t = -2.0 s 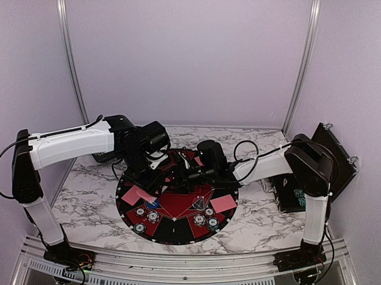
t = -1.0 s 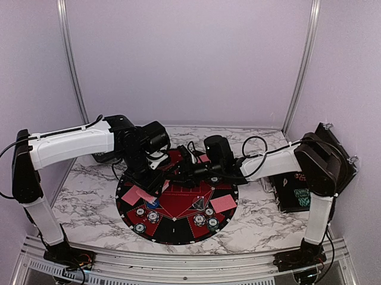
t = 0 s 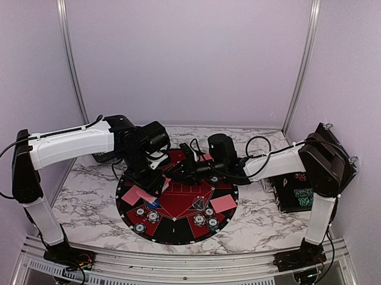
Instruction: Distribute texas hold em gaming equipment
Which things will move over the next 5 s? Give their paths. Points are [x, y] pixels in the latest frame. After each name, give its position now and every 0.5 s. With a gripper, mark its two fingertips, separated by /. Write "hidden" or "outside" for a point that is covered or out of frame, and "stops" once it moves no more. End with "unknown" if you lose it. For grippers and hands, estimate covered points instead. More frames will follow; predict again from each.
deck of red-backed cards: [152, 190] [152, 190] [152, 190] [150, 191] [147, 193] [143, 195] [140, 193] stops
red-backed playing card: [157, 185] [157, 185] [157, 185] [159, 180] [165, 175] [164, 173] [150, 179] [141, 185] [136, 191] [130, 198] [129, 199]
left gripper: [158, 194]/[154, 197] [158, 194]/[154, 197] [158, 194]/[154, 197] [156, 195]/[152, 197] [153, 197]/[149, 200] [149, 199]/[144, 201] [146, 198]/[142, 200] stops
right gripper: [164, 173]/[169, 178] [164, 173]/[168, 179] [165, 175]/[167, 179] [170, 173]/[171, 175] [176, 167]/[177, 169] [174, 165]/[175, 167] [160, 172]/[161, 174] [152, 177]/[153, 180] [150, 182]/[150, 184] [147, 186]/[148, 189] [147, 183]/[150, 190]

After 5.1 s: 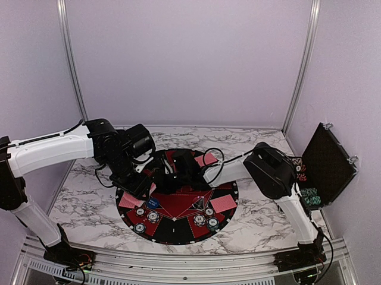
deck of red-backed cards: [139, 192] [140, 192] [144, 191] [148, 190] [149, 190] stops
red-backed playing card: [140, 192] [141, 192] [145, 191] [149, 190] [150, 189] [151, 188] [151, 188] [152, 186] [154, 185] stops
left gripper: [145, 197]/[141, 199] [146, 197]/[142, 199] [150, 196]/[146, 198] [154, 194]/[150, 197] [155, 194]/[151, 196] stops
right gripper: [147, 183]/[150, 191] [152, 172]/[155, 183] [169, 165]/[174, 172] [173, 164]/[178, 170] [164, 170]/[168, 178] [159, 174]/[163, 183] [158, 176]/[161, 185] [160, 174]/[163, 183] [161, 173]/[164, 181] [161, 173]/[166, 179] [162, 172]/[168, 177]

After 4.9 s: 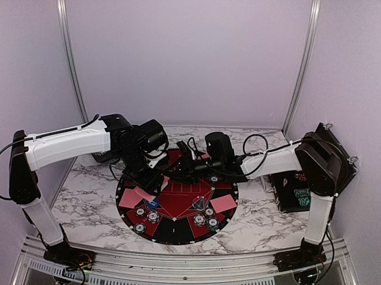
red-backed playing card: [155, 184] [155, 184] [155, 184] [155, 184] [156, 184] [157, 183] [157, 183] [157, 183] [157, 183] [158, 182] [161, 178]
right gripper: [162, 172]/[168, 177] [162, 173]/[167, 178] [162, 173]/[167, 178] [162, 173]/[167, 178] [163, 172]/[168, 177] [164, 171]/[170, 177] [163, 172]/[169, 177] [163, 172]/[169, 178] [164, 173]/[167, 178] [167, 174]/[167, 177] [171, 170]/[172, 172]

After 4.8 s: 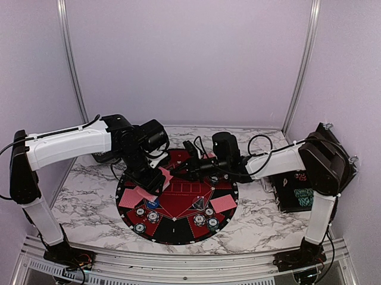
red-backed playing card: [160, 180] [164, 175] [175, 165] [201, 151] [210, 151] [209, 155] [209, 158] [208, 159] stops
right gripper: [170, 172]/[170, 174] [175, 166]/[176, 168] [186, 157]/[186, 159] [211, 145]/[212, 146] [219, 145]/[219, 147] [218, 150]/[219, 152] [219, 154]/[219, 156] [218, 156]/[219, 158] [218, 153]/[221, 157] [212, 152]/[217, 157] [185, 162]/[192, 168]

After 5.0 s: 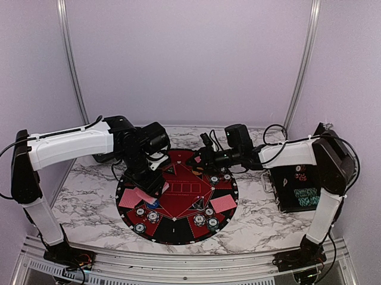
right gripper: [185, 162]/[192, 168] [167, 171]/[174, 179] [162, 175]/[167, 183] [160, 178]/[165, 186] [160, 178]/[165, 186] [161, 176]/[166, 184] [163, 175]/[168, 183] [161, 177]/[165, 185] [161, 177]/[164, 185] [162, 175]/[165, 184] [163, 173]/[167, 181]

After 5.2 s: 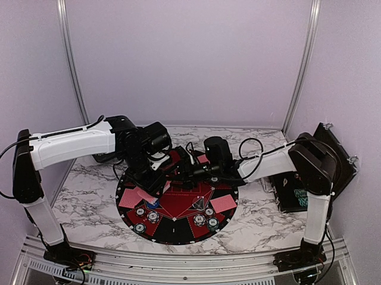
red-backed playing card: [157, 185] [157, 185] [158, 184] [158, 184] [158, 183] [161, 182] [166, 179] [188, 180] [211, 181] [229, 191] [230, 200]
right gripper: [163, 173]/[167, 180] [163, 172]/[167, 179] [164, 172]/[169, 178] [166, 173]/[170, 178] [168, 176]/[169, 178] [170, 176]/[171, 178] [176, 173]/[177, 175] [199, 175]/[199, 176] [222, 177]/[223, 178] [240, 186]/[240, 188] [240, 197]/[241, 198]

